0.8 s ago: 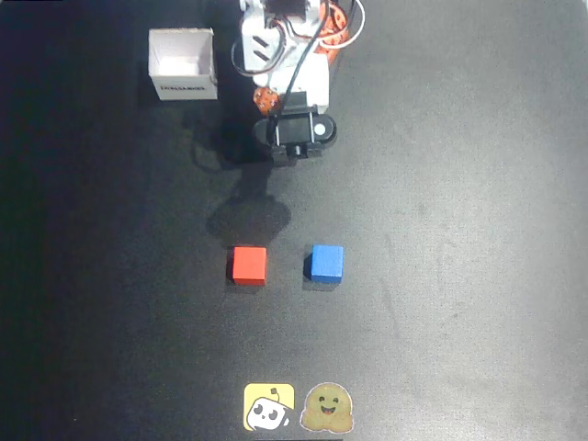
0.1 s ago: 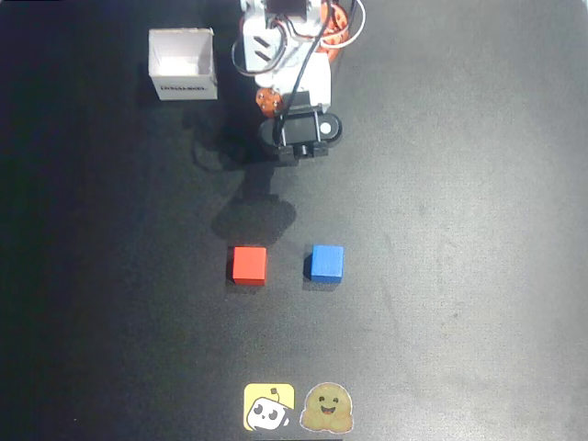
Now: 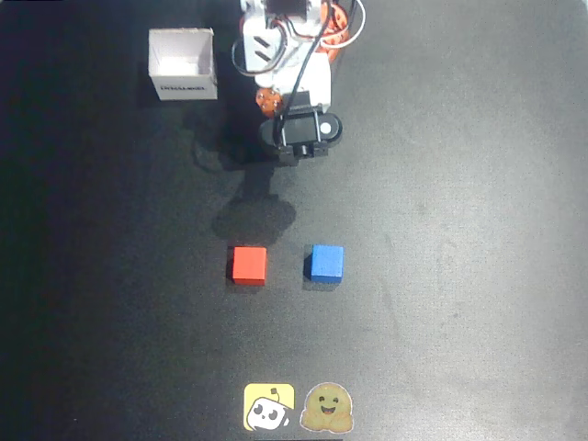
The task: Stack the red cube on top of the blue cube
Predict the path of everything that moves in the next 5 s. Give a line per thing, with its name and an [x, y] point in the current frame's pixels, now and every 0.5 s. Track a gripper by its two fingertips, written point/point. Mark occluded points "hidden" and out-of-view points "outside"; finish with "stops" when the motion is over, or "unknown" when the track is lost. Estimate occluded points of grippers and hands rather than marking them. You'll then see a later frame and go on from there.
red cube: [250, 266] [250, 266] [250, 266] [250, 266] [250, 266] [250, 266] [250, 266] [250, 266] [295, 263] [330, 265] [325, 280]
orange and white gripper: [296, 153]/[304, 153] [261, 189]/[281, 190] [233, 220]/[263, 222] [232, 237]/[266, 239] [230, 253]/[269, 256] [231, 259]/[269, 261] [232, 262]/[268, 264] [233, 265]/[267, 266] [278, 265]/[312, 263] [313, 268]/[347, 265] [308, 284]/[343, 281]

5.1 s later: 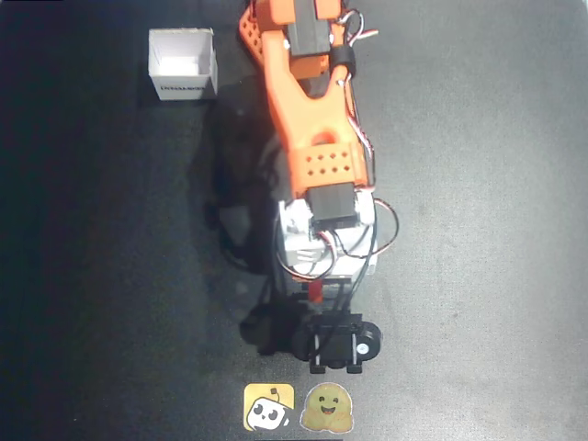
red cube: [325, 281] hidden hidden [332, 258] stops
orange and white gripper: [308, 285]/[343, 282] [307, 258]/[341, 256] [311, 258]/[345, 255] [315, 261]/[349, 257] [311, 260]/[346, 256] [311, 259]/[346, 256] [299, 265]/[349, 259] [303, 253]/[348, 267] [301, 226]/[316, 230] [296, 194]/[305, 195] [291, 167]/[299, 168]

